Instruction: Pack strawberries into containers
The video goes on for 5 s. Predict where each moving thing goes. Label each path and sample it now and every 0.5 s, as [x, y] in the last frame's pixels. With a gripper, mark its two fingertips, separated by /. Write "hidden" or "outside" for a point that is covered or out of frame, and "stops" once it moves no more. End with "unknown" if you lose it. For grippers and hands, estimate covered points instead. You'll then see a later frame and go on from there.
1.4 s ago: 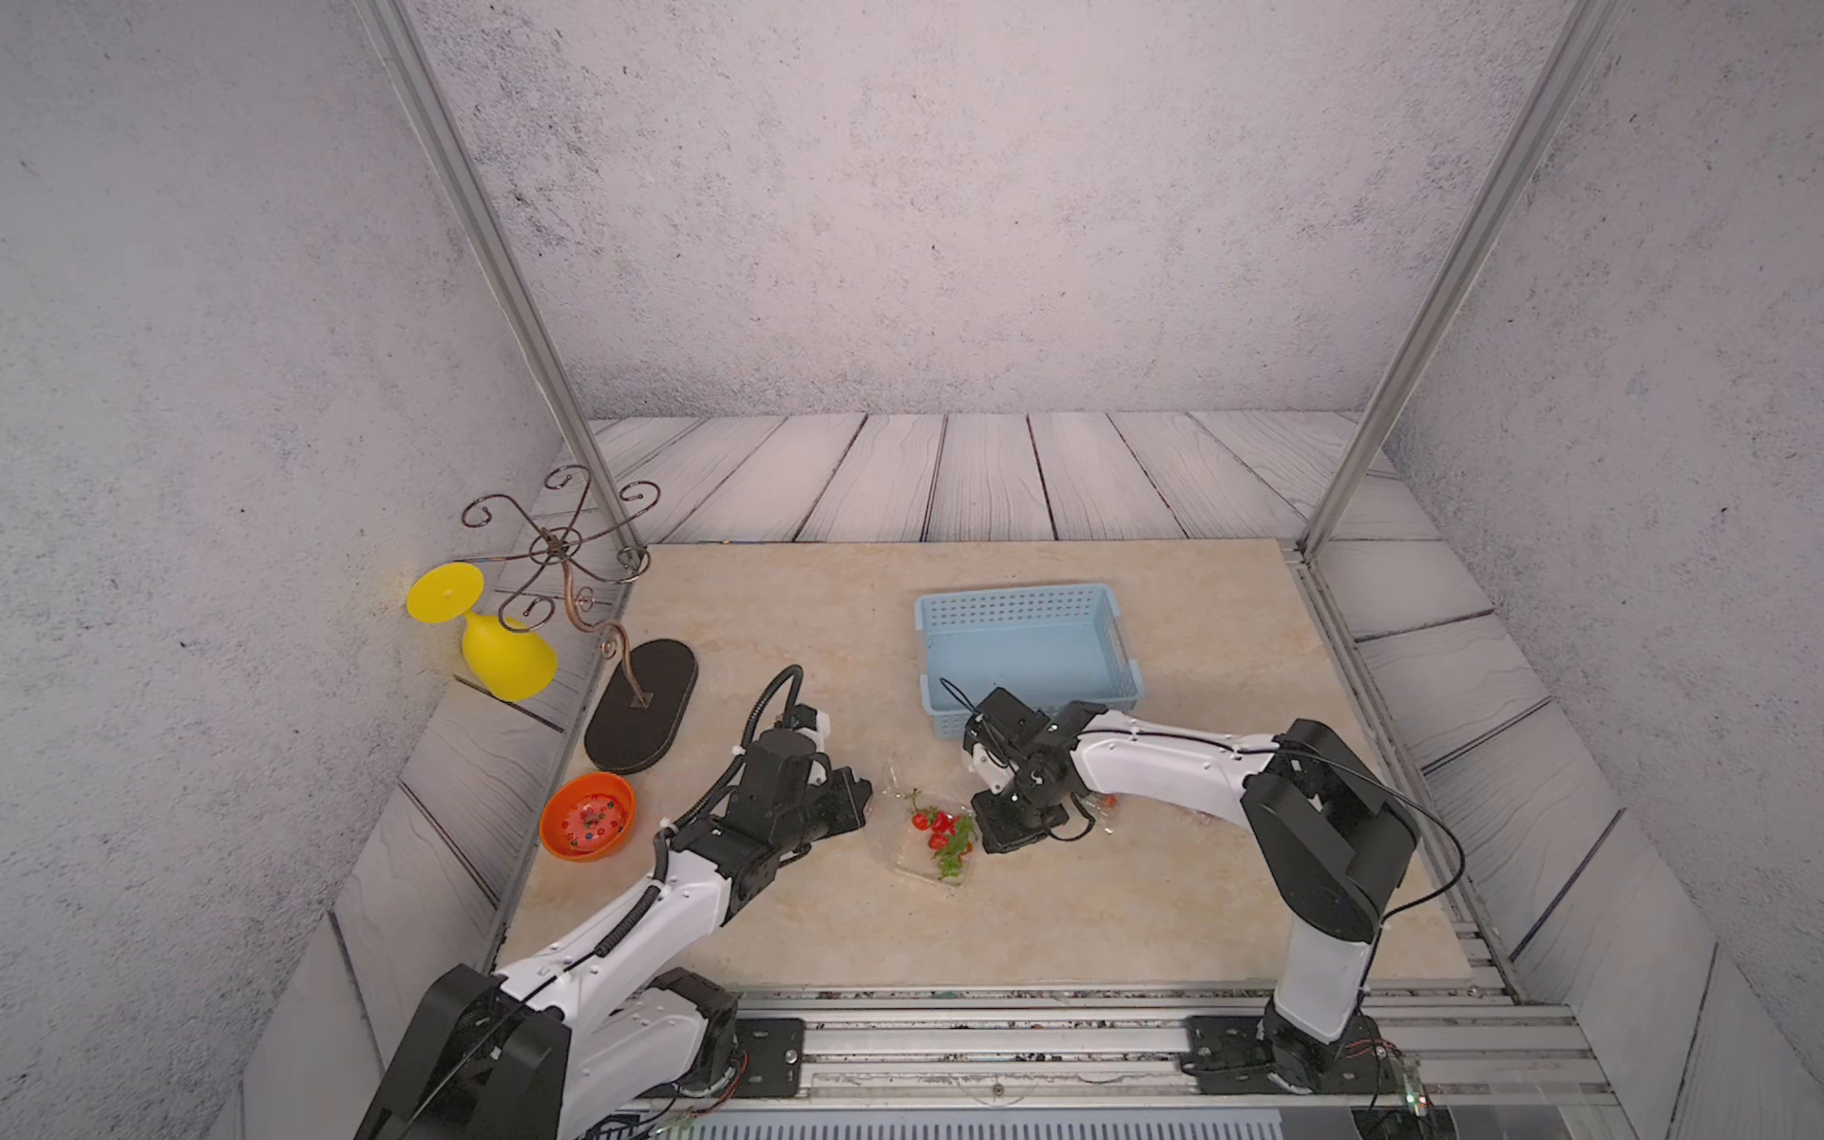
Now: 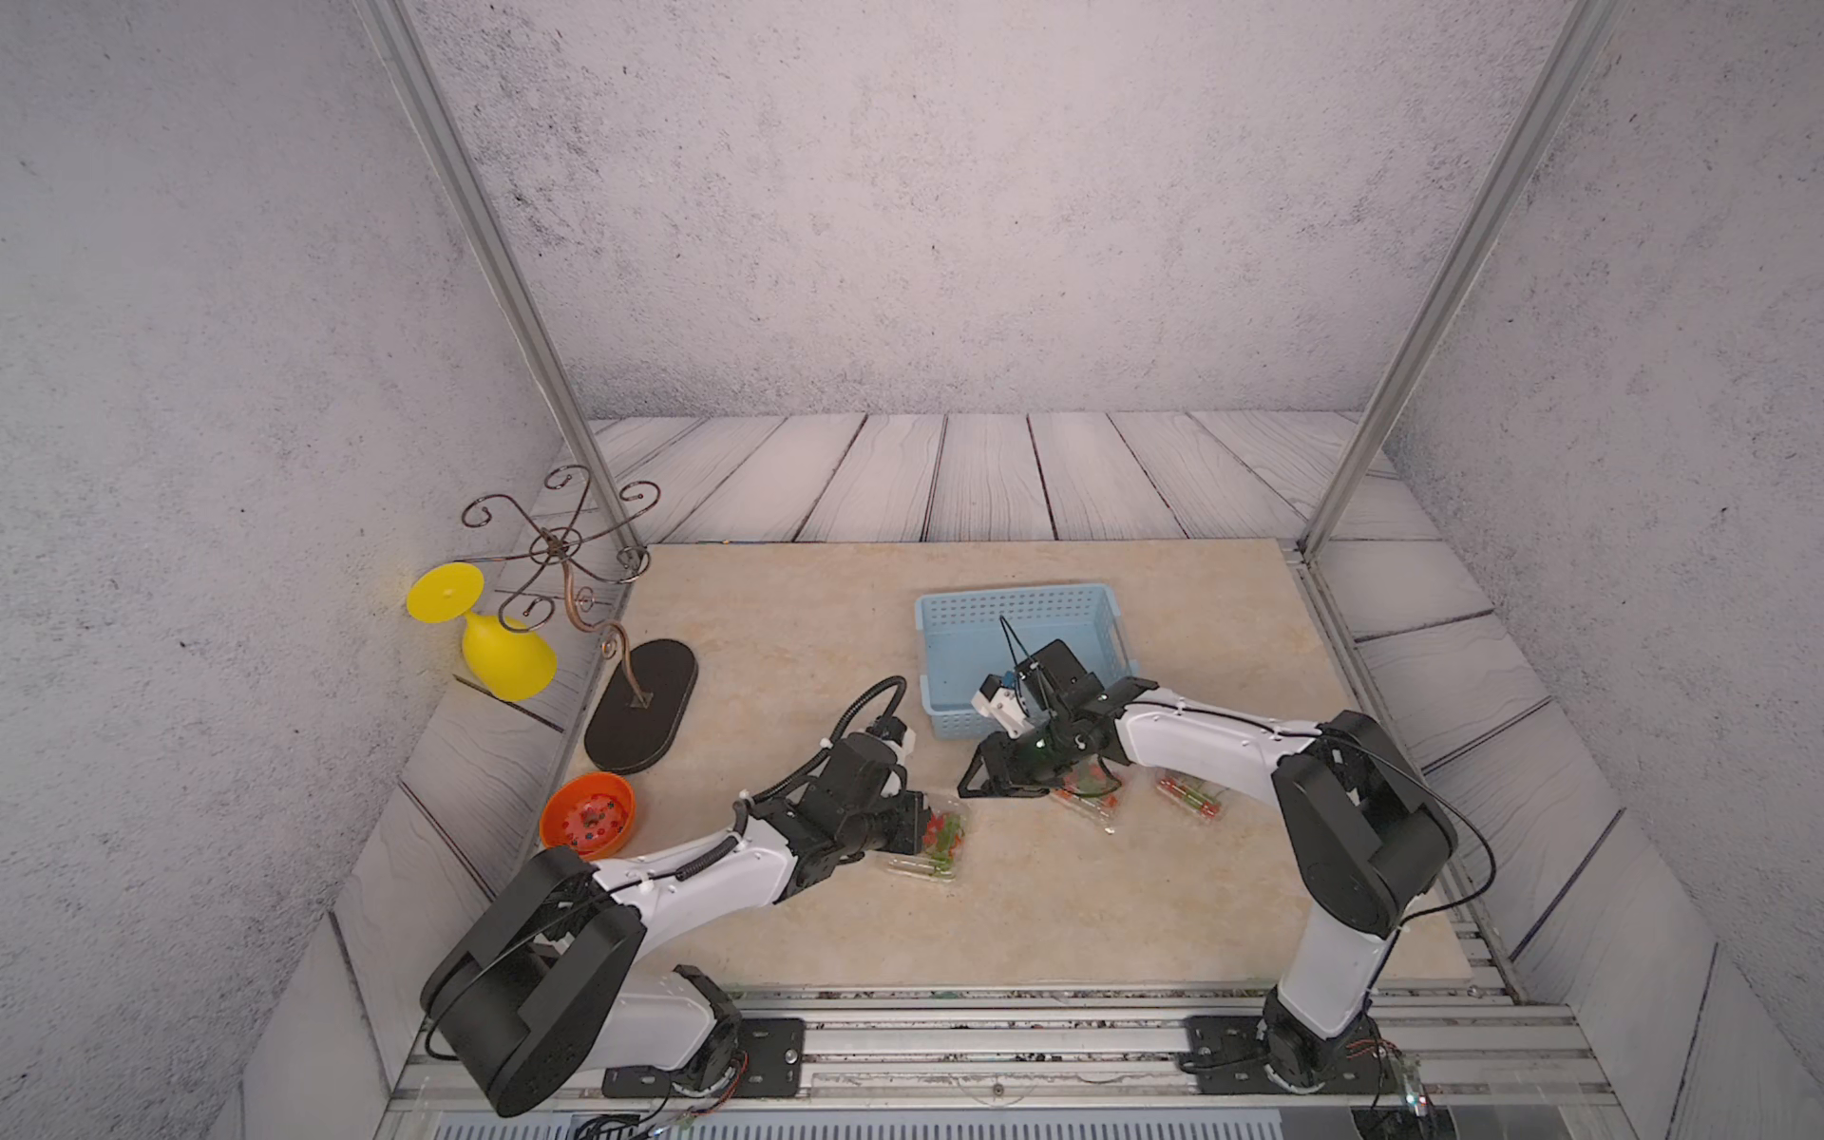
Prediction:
robot's left gripper: [926, 813]/[928, 813] [926, 811]/[928, 811] [924, 811]/[926, 811] [923, 812]/[925, 812] [919, 810]/[921, 810] [917, 810]/[918, 810] [919, 814]/[921, 814] [920, 813]/[922, 813] [920, 815]/[922, 815] [908, 789]/[910, 789] [732, 710]/[785, 692]
robot's right gripper: [959, 794]/[981, 795] [954, 813]/[976, 814] [955, 816]/[969, 816] [952, 819]/[965, 819] [948, 817]/[968, 819] [947, 806]/[966, 807] [952, 815]/[970, 817] [948, 816]/[962, 818] [948, 817]/[959, 819] [960, 798]/[983, 799] [1125, 666]/[1200, 669]

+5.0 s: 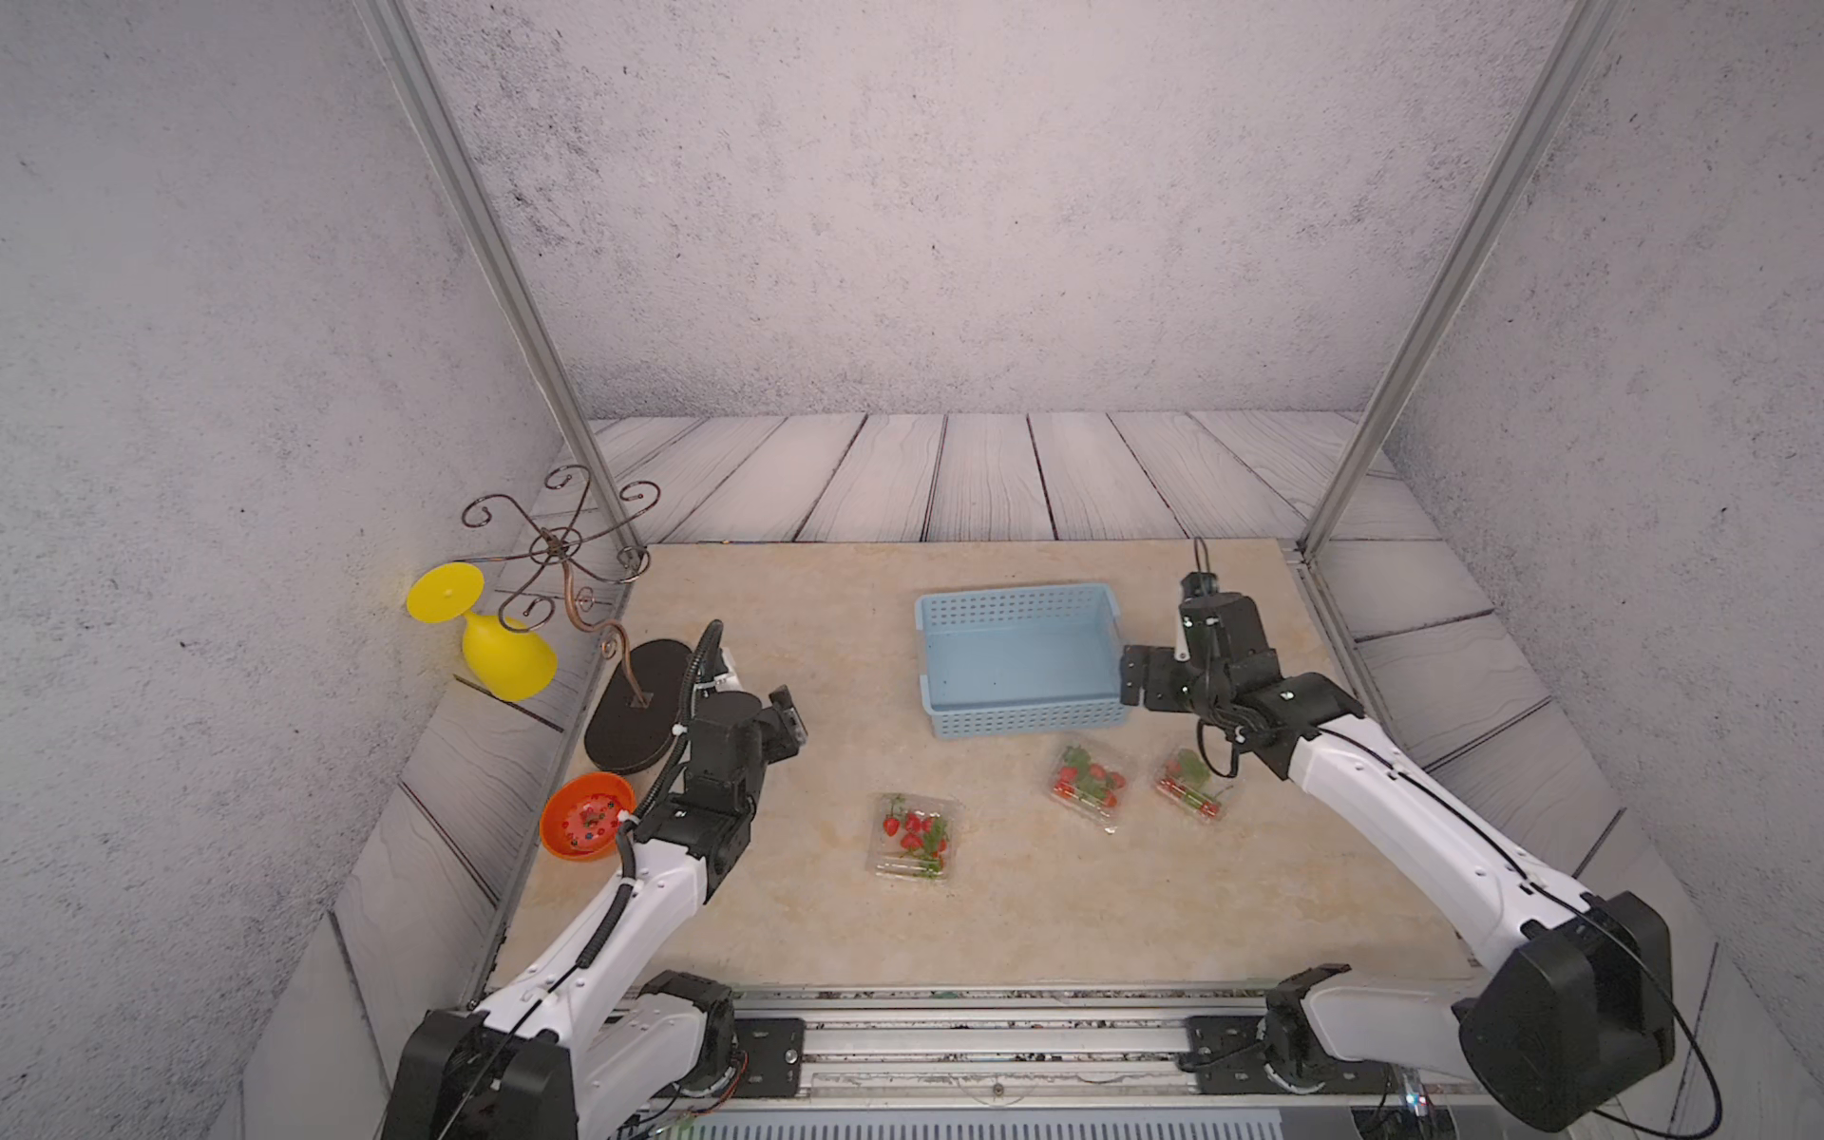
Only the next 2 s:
robot's left gripper: [732, 710]/[785, 692] [663, 722]/[725, 702] [675, 711]/[747, 697] [676, 708]/[748, 695] unknown
robot's right gripper: [1125, 666]/[1200, 669] [1269, 734]/[1345, 760] [1218, 703]/[1292, 715] [1202, 693]/[1273, 702] unknown

